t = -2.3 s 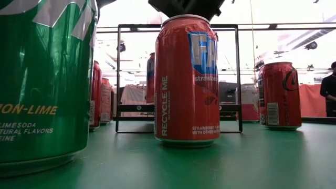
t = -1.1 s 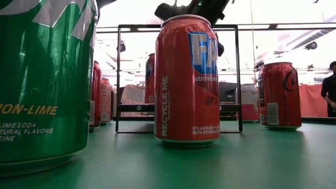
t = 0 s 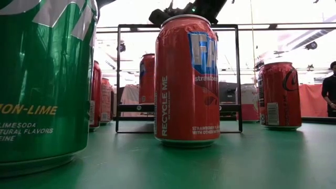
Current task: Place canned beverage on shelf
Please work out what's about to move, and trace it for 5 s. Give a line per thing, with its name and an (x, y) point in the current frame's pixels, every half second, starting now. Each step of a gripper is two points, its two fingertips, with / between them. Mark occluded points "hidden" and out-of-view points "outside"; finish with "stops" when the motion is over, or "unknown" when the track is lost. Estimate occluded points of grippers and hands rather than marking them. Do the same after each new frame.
right gripper: (164, 74)/(172, 75) (163, 74)/(171, 75) (169, 71)/(176, 72) (176, 60)/(183, 61) (182, 42)/(189, 44) outside outside outside (272, 5)/(275, 4) outside outside

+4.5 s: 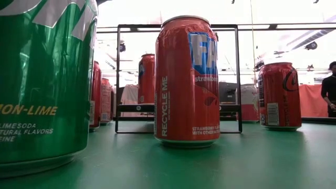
green soda can: hidden hidden hidden hidden hidden hidden hidden (324, 23) (259, 11) (220, 30) hidden
right gripper: outside outside outside outside outside outside outside outside outside (208, 25)/(223, 27) (198, 40)/(214, 42)

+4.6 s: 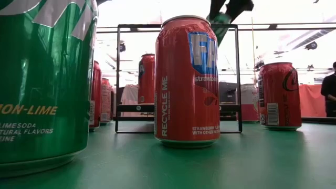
right gripper: (208, 25)/(223, 27) (195, 44)/(212, 45) (182, 63)/(201, 64) (176, 72)/(196, 72) (174, 74)/(198, 74) (172, 72)/(200, 72) (171, 64)/(200, 64) (171, 48)/(193, 49) (170, 29)/(184, 31) (171, 20)/(180, 22) (184, 48)/(192, 52)

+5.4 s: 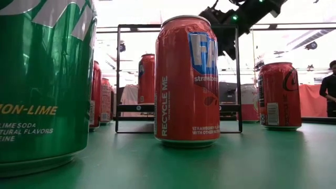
right gripper: (193, 71)/(203, 76) (192, 69)/(201, 73) (191, 67)/(199, 71) (191, 69)/(199, 72) (192, 76)/(201, 79) (193, 79)/(202, 82) (193, 79)/(201, 82) (191, 78)/(200, 81) (188, 76)/(197, 80) stops

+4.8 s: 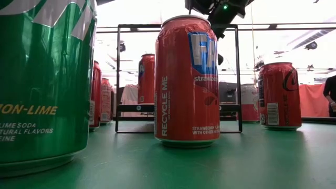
right gripper: (188, 78)/(196, 81) (187, 77)/(195, 80) (185, 76)/(194, 79) (183, 75)/(191, 78) (181, 74)/(189, 77) (176, 73)/(184, 76) stops

